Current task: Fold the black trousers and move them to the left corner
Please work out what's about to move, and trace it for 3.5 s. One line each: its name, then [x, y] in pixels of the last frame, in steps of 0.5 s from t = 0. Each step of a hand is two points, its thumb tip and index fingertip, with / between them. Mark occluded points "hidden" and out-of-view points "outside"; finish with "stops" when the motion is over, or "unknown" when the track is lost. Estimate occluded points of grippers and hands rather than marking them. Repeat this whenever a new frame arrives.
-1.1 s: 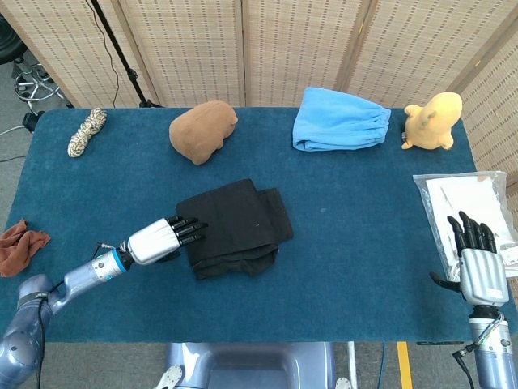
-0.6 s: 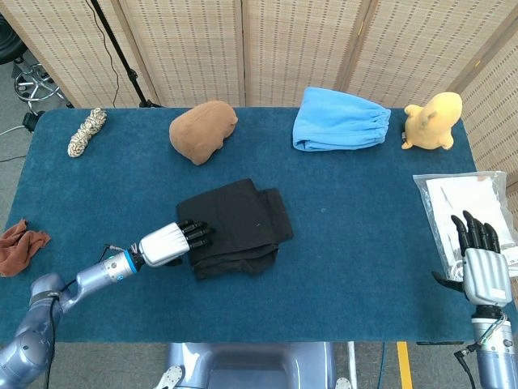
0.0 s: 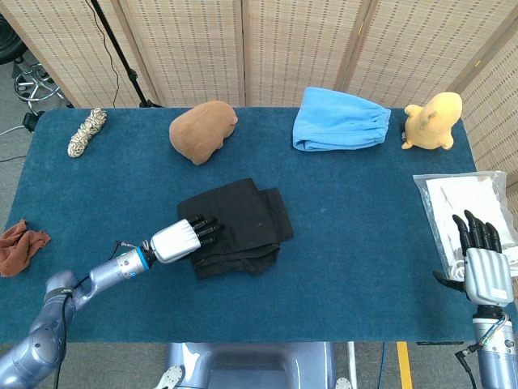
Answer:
black folded trousers: [235, 229] [236, 227] [236, 226] [226, 224] [184, 231] [133, 250] [112, 267] [115, 276]
left robot hand: [194, 254]/[216, 240] [199, 252]/[217, 239] [207, 248]/[218, 241] [197, 244]/[207, 237] [155, 251]/[164, 243] [103, 272]/[113, 264] [79, 294]/[91, 283] [79, 327]/[99, 276]
right robot hand: [433, 271]/[454, 215] [433, 271]/[454, 215] [433, 271]/[454, 215] [432, 272]/[452, 215] [428, 274]/[447, 217] [422, 276]/[439, 220] [419, 278]/[435, 221] [417, 278]/[432, 221]

